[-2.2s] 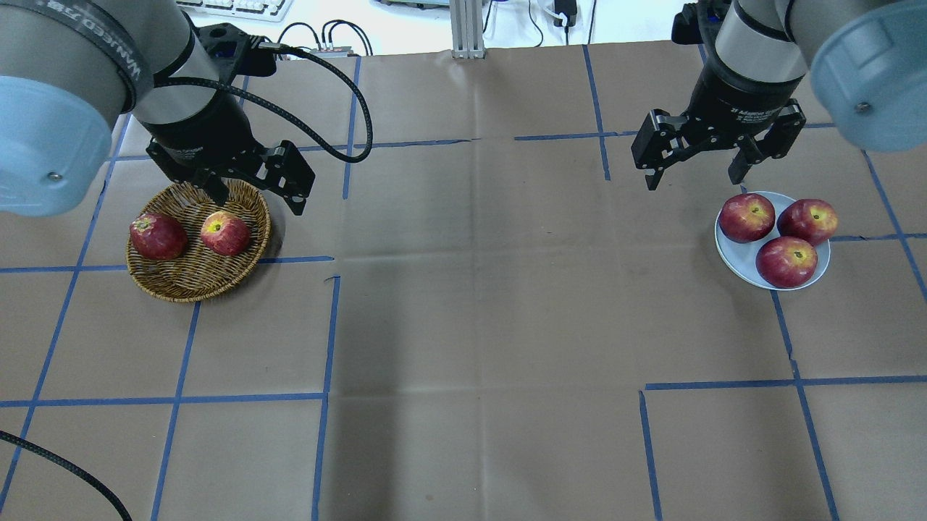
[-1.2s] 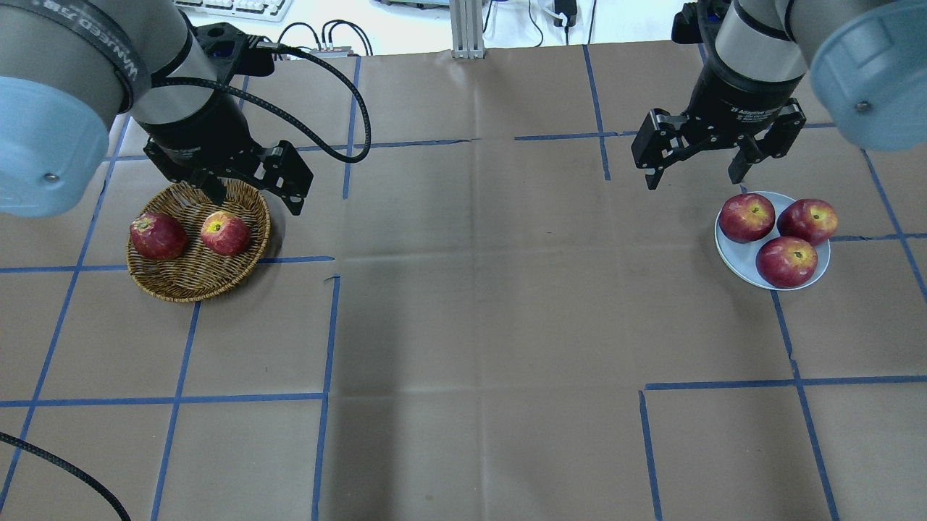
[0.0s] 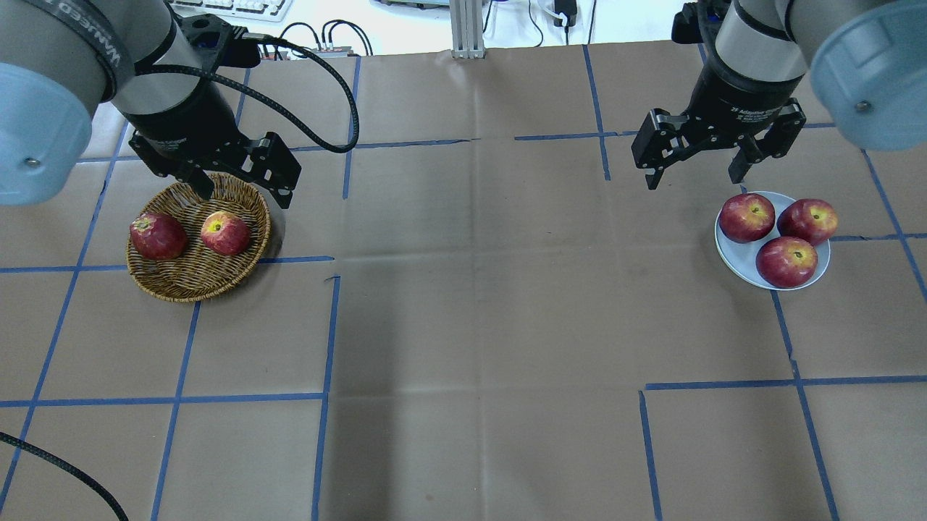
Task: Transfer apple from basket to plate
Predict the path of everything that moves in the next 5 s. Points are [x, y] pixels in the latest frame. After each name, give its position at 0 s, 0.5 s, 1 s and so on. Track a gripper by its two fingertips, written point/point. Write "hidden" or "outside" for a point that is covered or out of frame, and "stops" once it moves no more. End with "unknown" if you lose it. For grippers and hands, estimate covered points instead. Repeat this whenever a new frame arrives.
red-yellow apple: [225, 233] [225, 233] [225, 233] [225, 233] [225, 233] [225, 233] [225, 233] [225, 234] [225, 236] [236, 230] [279, 207]
robot's left gripper: [214, 197]/[286, 204] [210, 195]/[282, 203] [171, 204]/[248, 212] [162, 205]/[227, 216] [190, 201]/[243, 213] [191, 199]/[238, 210] [207, 205]/[250, 216] [217, 229]/[259, 239] [221, 236]/[258, 245] [221, 220]/[247, 225] [297, 205]/[326, 207]

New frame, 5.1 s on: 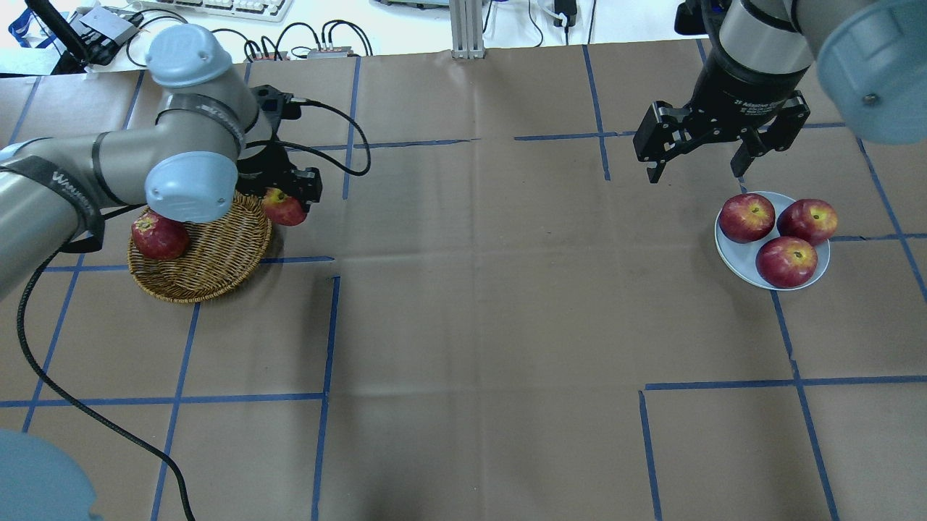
red-yellow apple: [285, 204] [370, 218] [454, 232] [473, 235] stops
robot's left gripper: [313, 205]/[342, 206] [420, 225]/[450, 223] [456, 234]/[484, 232] [463, 240]/[490, 238] [457, 239]/[495, 237] [424, 204]/[479, 202] [304, 178]/[375, 181] [216, 188]/[292, 193] [216, 191]/[290, 196] [220, 183]/[293, 188] [218, 181]/[291, 188]
robot's right gripper: [655, 176]/[732, 171] [655, 176]/[732, 171] [655, 176]/[732, 171] [655, 176]/[732, 171] [655, 176]/[732, 171] [653, 175]/[730, 170] [649, 171]/[725, 167] [602, 158]/[676, 155] [507, 162]/[572, 163] [460, 193]/[517, 194] [450, 219]/[502, 220]

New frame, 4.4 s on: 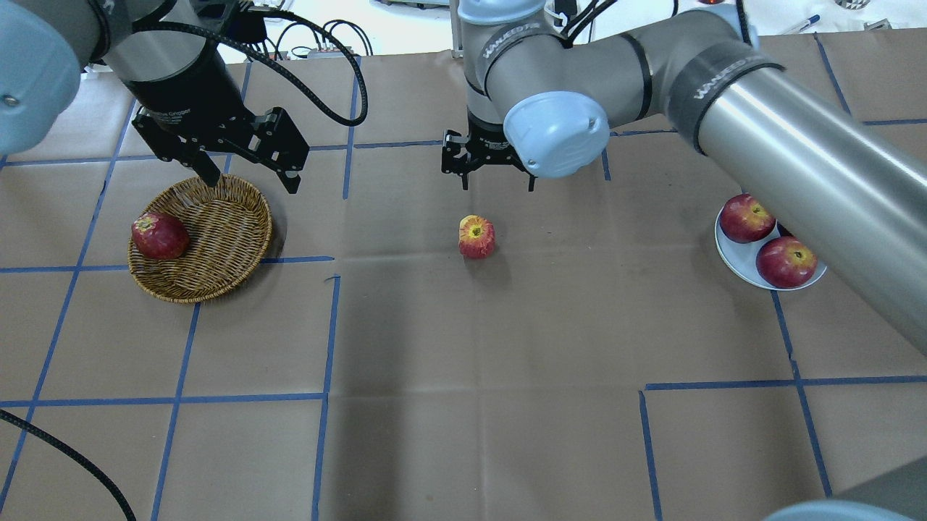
red-yellow apple: [477, 237] [477, 237] [477, 237] [477, 237] [477, 236] [477, 236] [477, 237] [475, 237] [522, 214] [599, 178] [726, 184]
robot's left gripper: [220, 184]/[293, 189] [219, 182]/[291, 189] [217, 171]/[290, 178] [219, 164]/[289, 171] [219, 154]/[291, 162] [216, 154]/[289, 161] [216, 157]/[289, 163] [213, 160]/[287, 163] stops
robot's right gripper: [470, 184]/[529, 186] [449, 214]/[502, 216] [454, 231]/[504, 232] [458, 237]/[501, 238] [463, 229]/[498, 229] [466, 218]/[501, 219] [465, 223]/[500, 224] [466, 229]/[494, 230] [480, 204]/[509, 205] [581, 170]/[614, 169] [715, 178]/[749, 173]

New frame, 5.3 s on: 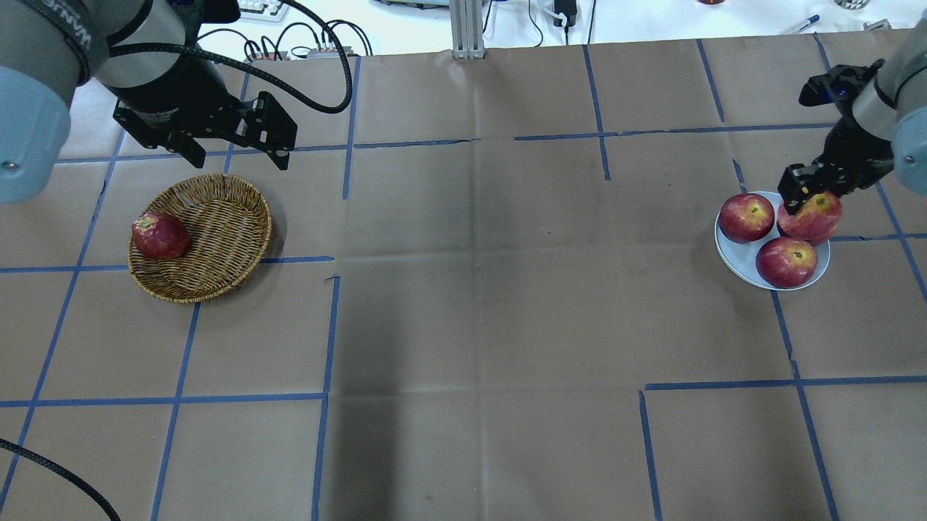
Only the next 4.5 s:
red-yellow apple: [810, 216] [836, 217] [820, 211] [808, 211] [799, 217] stops
robot's right gripper: [787, 205]/[819, 200] [818, 214]/[849, 207] [801, 204]/[832, 197] [790, 206]/[820, 200] [784, 210]/[825, 201] [781, 190]/[837, 176] [763, 169]/[826, 155] [687, 171]/[759, 165] [635, 175]/[711, 172] [636, 174]/[714, 171]

